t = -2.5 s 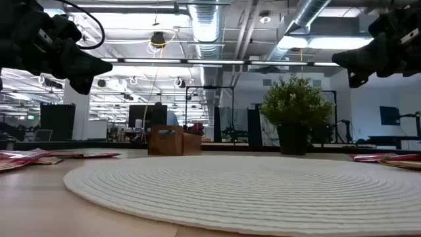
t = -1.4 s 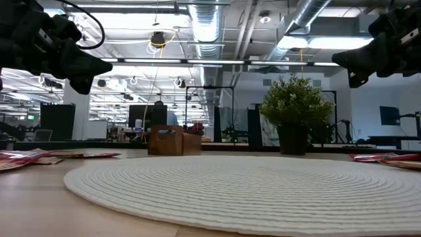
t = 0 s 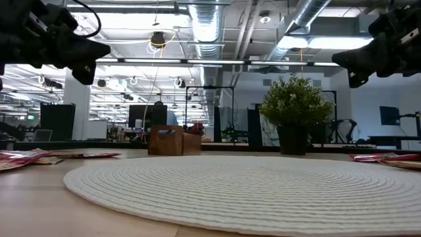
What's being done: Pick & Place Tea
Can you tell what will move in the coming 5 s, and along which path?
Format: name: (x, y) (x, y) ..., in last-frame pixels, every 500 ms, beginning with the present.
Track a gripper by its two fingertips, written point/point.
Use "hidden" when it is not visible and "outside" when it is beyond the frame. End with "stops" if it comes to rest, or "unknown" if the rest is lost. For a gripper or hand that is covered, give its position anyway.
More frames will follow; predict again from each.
wooden tea box: (175, 140) (175, 140) (175, 140) (175, 140) (175, 140) (175, 140) (175, 140) (175, 140) (174, 140) (179, 141) (180, 133)
round white woven placemat: (259, 187) (259, 187) (259, 187) (259, 187) (259, 187) (259, 187) (259, 187) (259, 187) (259, 187) (264, 188) (269, 190)
robot's left gripper: (110, 51)/(109, 51) (115, 50)/(115, 50) (114, 25)/(114, 25) (114, 26)/(114, 26) (115, 30)/(115, 30) stops
robot's right gripper: (332, 61)/(332, 61) (329, 49)/(329, 49) (325, 39)/(325, 39) (261, 18)/(261, 18) (185, 79)/(195, 85) (186, 128)/(201, 129) (189, 131)/(201, 133) (186, 135)/(199, 137) (187, 139)/(199, 140) (191, 141)/(200, 141) (196, 143)/(199, 143)

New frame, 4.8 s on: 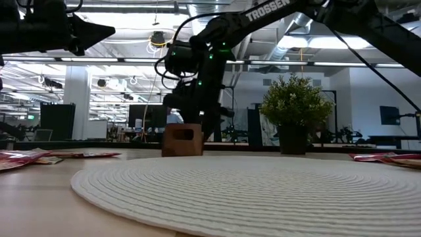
wooden tea box: (182, 141) (176, 121) (205, 63) (257, 76) (269, 108) (271, 140) (272, 140) (272, 133) (303, 129) (281, 147) (281, 147)
robot's right gripper: (191, 143)/(201, 143) (196, 127)/(198, 126) (231, 57)/(231, 58) (281, 73)/(280, 74) (293, 120)/(292, 121) (296, 145)/(293, 146) (260, 109)/(258, 116) (254, 140)/(254, 141) (277, 128)/(276, 128) (259, 113)/(254, 119) (242, 149)/(242, 149)

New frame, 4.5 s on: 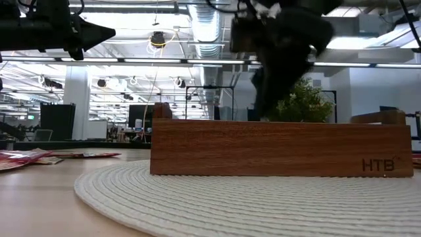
wooden tea box: (281, 147) (281, 147) (245, 145) (216, 144) stops
round white woven placemat: (274, 192) (274, 192) (246, 175) (224, 163) stops
red strawberry tea sachet: (412, 159) (412, 159) (410, 159) (409, 159) (409, 159) (409, 159) (409, 159) (387, 166) (366, 164) (345, 164) (326, 167)
red tea sachet: hidden hidden hidden hidden hidden hidden hidden (405, 164) (384, 164) (364, 165) (346, 166)
robot's right gripper: (259, 113)/(254, 119) (242, 149)/(242, 149) (217, 159)/(217, 158) (211, 132)/(212, 132) (265, 61)/(265, 62) (412, 128)/(408, 130) outside (416, 137)/(418, 149) (406, 149)/(416, 169) (353, 138)/(362, 156) (339, 157)/(340, 164)

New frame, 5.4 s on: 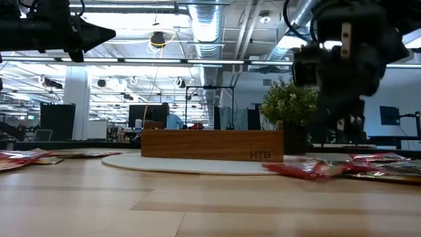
red strawberry tea sachet: (308, 169) (309, 167) (308, 167) (299, 165) (278, 152) (257, 139) (249, 136) (245, 136) (239, 132) (233, 128) (228, 124)
red tea sachet: (335, 167) (335, 167) (334, 166) (329, 165) (328, 165) stops
robot's left gripper: (115, 32)/(115, 32) (115, 32)/(115, 32) (115, 32)/(115, 32) (115, 33)/(115, 32) (113, 17)/(113, 17) (148, 23)/(148, 23) (176, 53)/(176, 53) (216, 114)/(217, 113) (224, 108)/(225, 107) (223, 113)/(223, 113) (223, 113)/(223, 113)
robot's right gripper: (311, 122)/(311, 122) (314, 118)/(316, 126) (306, 142)/(312, 164) (296, 137)/(295, 142) (276, 123)/(276, 124) (252, 103)/(252, 103) (248, 105)/(248, 105) (242, 102)/(242, 102) (234, 94)/(234, 94) (242, 90)/(241, 97) (247, 97)/(243, 101)

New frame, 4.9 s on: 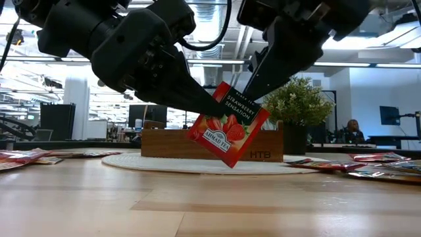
wooden tea box: (212, 144) (212, 144) (212, 144) (214, 144) (218, 144) (221, 144) stops
red strawberry tea sachet: (228, 124) (229, 123) (234, 119) (234, 118) (231, 120) (228, 123) (227, 130) (226, 133) stops
robot's left gripper: (223, 113)/(223, 113) (224, 111)/(224, 111) (228, 102)/(228, 102) (179, 79)/(184, 81) (137, 106)/(139, 109) (132, 120)/(132, 120) (140, 117)/(140, 117) (136, 119)/(136, 119) (137, 119)/(137, 119) (137, 120)/(137, 120) (127, 118)/(127, 118)
robot's right gripper: (251, 95)/(244, 102) (244, 107)/(242, 108) (240, 107)/(240, 107) (241, 67)/(241, 67) (221, 104)/(221, 104) (238, 116)/(238, 116) (226, 113)/(226, 112) (261, 69)/(256, 72) (220, 95)/(220, 96) (222, 114)/(222, 114) (270, 91)/(270, 91)

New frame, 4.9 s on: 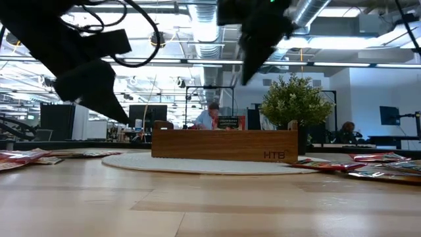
wooden tea box: (224, 144) (224, 144) (217, 144) stops
red strawberry tea sachet: (228, 134) (228, 134) (220, 134) stops
peach-coloured tea sachet: (66, 155) (66, 155) (66, 155) (66, 155) (68, 155) (71, 155) (92, 130) (117, 99) (142, 88) (166, 89) (174, 98)
robot's left gripper: (128, 120)/(128, 120) (128, 118)/(128, 118) (129, 118)/(129, 118) (136, 96)/(136, 96) (75, 109)/(76, 110) (61, 152)/(67, 153) (65, 154)/(65, 154) (110, 100)/(110, 100) (148, 75)/(148, 75) (164, 73)/(164, 73) (160, 66)/(162, 70)
robot's right gripper: (248, 85)/(248, 85) (325, 124)/(325, 124) (284, 125)/(284, 125) (274, 86)/(274, 86) (257, 88)/(257, 88) (245, 110)/(245, 110) (245, 110)/(245, 110) (227, 92)/(227, 93) (194, 50)/(199, 62) (163, 71)/(169, 77) (177, 86)/(177, 86)

